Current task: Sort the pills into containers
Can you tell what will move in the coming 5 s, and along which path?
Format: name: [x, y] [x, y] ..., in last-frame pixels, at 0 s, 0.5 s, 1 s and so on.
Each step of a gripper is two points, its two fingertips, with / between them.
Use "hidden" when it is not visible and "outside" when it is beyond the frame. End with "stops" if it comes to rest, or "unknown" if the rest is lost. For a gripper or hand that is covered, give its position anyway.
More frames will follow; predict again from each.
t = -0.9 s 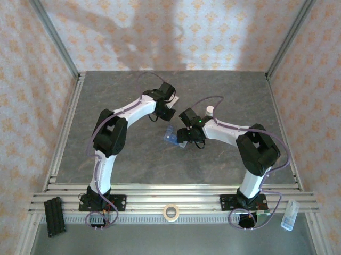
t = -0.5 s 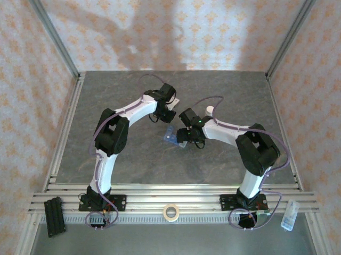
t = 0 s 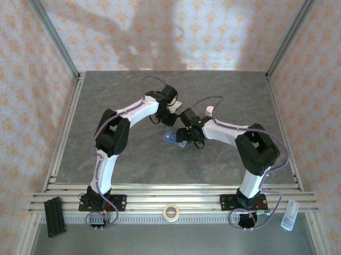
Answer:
robot's left gripper: [171, 123]/[172, 124] [170, 126]/[171, 126] [167, 129]/[168, 130] [166, 135]/[166, 136] [166, 136]/[166, 136] [166, 136]/[166, 136] [163, 123]/[169, 126] [140, 101]/[159, 105] [109, 104]/[130, 104] [101, 120]/[121, 119] [104, 121]/[123, 121]
robot's right gripper: [181, 139]/[195, 139] [181, 138]/[194, 139] [180, 138]/[194, 138] [180, 138]/[193, 138] [180, 138]/[193, 138] [179, 138]/[193, 138] [178, 136]/[192, 137] [183, 112]/[200, 115] [230, 96]/[250, 105] [250, 104]/[268, 115] [241, 119]/[258, 126]

